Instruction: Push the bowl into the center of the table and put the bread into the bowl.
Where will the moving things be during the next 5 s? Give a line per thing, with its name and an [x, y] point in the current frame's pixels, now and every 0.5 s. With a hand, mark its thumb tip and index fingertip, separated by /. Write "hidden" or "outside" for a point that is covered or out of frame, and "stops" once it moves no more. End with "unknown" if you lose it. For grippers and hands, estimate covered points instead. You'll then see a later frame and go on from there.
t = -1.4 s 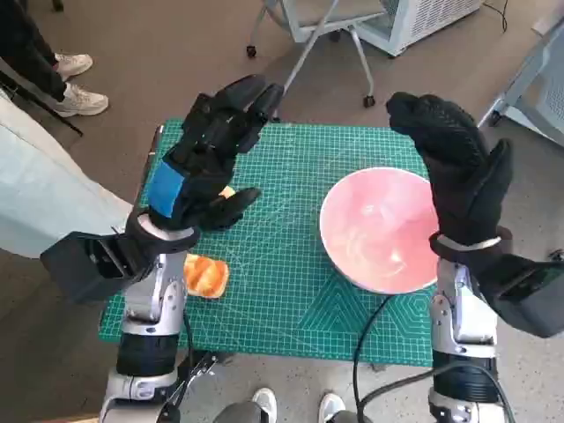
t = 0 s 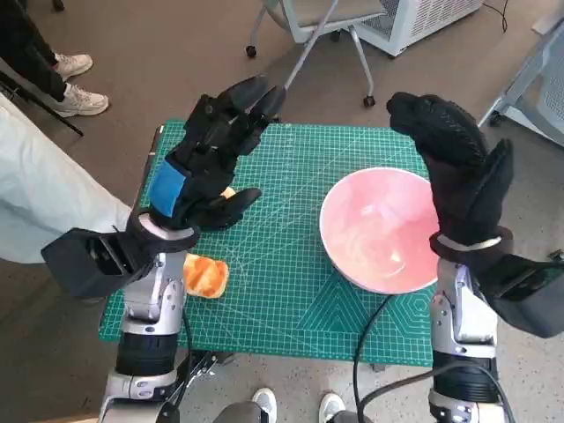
pink bowl: [389, 230] [389, 230] [389, 230] [389, 230] [379, 224] [370, 218] [356, 214] [336, 214] [323, 214] stops
left robot hand: [259, 192]/[264, 80] [257, 190]/[260, 80] [255, 188]/[256, 79] [253, 186]/[252, 78] [247, 187]/[246, 80] [241, 188]/[241, 82] [236, 188]/[234, 82] [234, 187]/[229, 82] [232, 187]/[227, 82] [234, 187]/[229, 83] [241, 188]/[237, 85]
right robot hand: [507, 142]/[396, 99] [525, 154]/[441, 120] [544, 167]/[486, 142] [562, 179]/[531, 164] [530, 179]/[496, 165] [499, 178]/[461, 165] [473, 173]/[433, 160] [455, 160]/[413, 149] [440, 152]/[399, 142] [443, 138]/[399, 126] [465, 115]/[413, 95]

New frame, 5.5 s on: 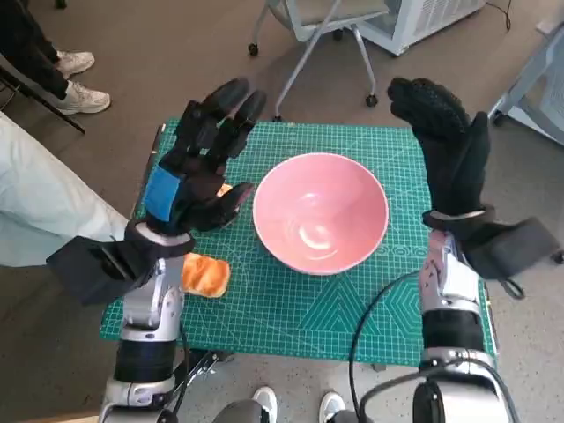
oblong ridged bread: [191, 274] [191, 274] [191, 274] [191, 274] [191, 274] [191, 274] [191, 274] [191, 274] [191, 274] [187, 284] [182, 297]
left robot hand: [251, 186]/[246, 82] [265, 181]/[266, 67] [267, 182]/[271, 65] [239, 198]/[251, 91] [154, 244]/[181, 147] [145, 285]/[186, 202] [154, 305]/[201, 228] [167, 306]/[220, 235] [173, 299]/[224, 249] [173, 292]/[216, 263] [172, 285]/[207, 275]
right robot hand: [482, 115]/[398, 82] [478, 137]/[379, 97] [470, 141]/[368, 100] [467, 144]/[368, 103] [471, 149]/[375, 108] [470, 148]/[372, 107] [470, 146]/[375, 107] [475, 145]/[379, 107] stops

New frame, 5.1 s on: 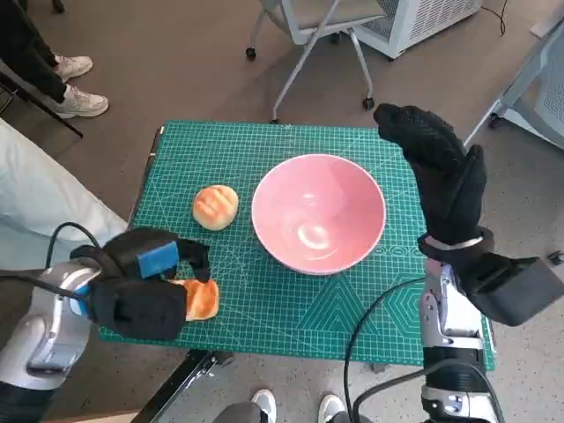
oblong ridged bread: [181, 300] [181, 300] [181, 300] [181, 300] [181, 300] [181, 300] [181, 300] [181, 300] [179, 299] [177, 296] [178, 283]
left robot hand: [172, 284]/[205, 278] [177, 269]/[204, 255] [180, 269]/[204, 255] [160, 307]/[208, 254] [158, 324]/[211, 254] [167, 326]/[213, 254] [172, 323]/[213, 262] [176, 320]/[212, 271] [177, 315]/[210, 278] [174, 312]/[207, 276] [172, 298]/[209, 263]

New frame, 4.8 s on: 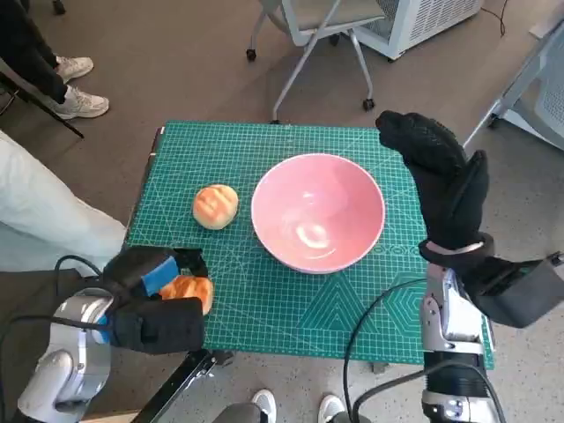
oblong ridged bread: [175, 293] [184, 266] [244, 223] [304, 180] [311, 191] [317, 204] [318, 221] stops
left robot hand: [170, 308]/[204, 274] [175, 282]/[215, 246] [232, 243]/[278, 204] [288, 204]/[340, 163] [297, 213]/[350, 169] [305, 219]/[359, 171] [297, 214]/[351, 152] [243, 205]/[291, 124] [207, 201]/[246, 121] [201, 213]/[240, 140] [200, 217]/[237, 159]
right robot hand: [480, 152]/[382, 115] [478, 152]/[381, 116] [484, 155]/[386, 118] [490, 157]/[392, 119] [498, 162]/[401, 122] [505, 167]/[409, 125] stops

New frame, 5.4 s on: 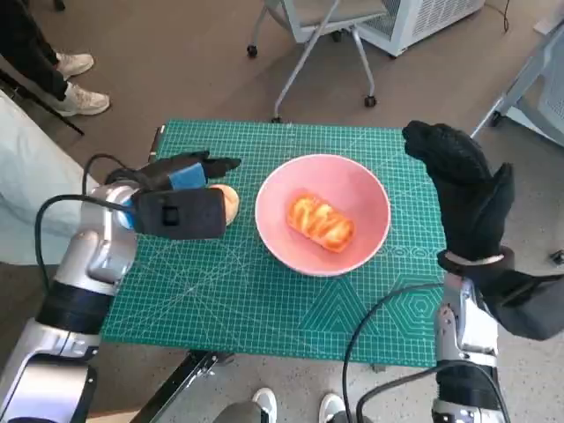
round bread bun: [216, 207] [216, 207] [216, 207] [213, 201] [213, 181] [238, 174] [293, 201] [319, 218] [310, 227] [301, 241] [304, 241]
left robot hand: [205, 220]/[239, 163] [211, 222]/[239, 174] [216, 224]/[240, 184] [212, 218]/[235, 185] [206, 200]/[237, 163] [223, 193]/[267, 152] [273, 219]/[325, 183] [299, 238]/[354, 199] [295, 243]/[355, 191] [283, 240]/[349, 173] [280, 202]/[311, 97]
right robot hand: [508, 166]/[410, 126] [507, 167]/[410, 128] [507, 168]/[411, 130] [507, 168]/[411, 130] [507, 167]/[411, 128] [507, 166]/[410, 128] [506, 166]/[409, 130] [508, 170]/[410, 131] [511, 170]/[413, 130] [510, 167]/[413, 127] [519, 155]/[414, 113]

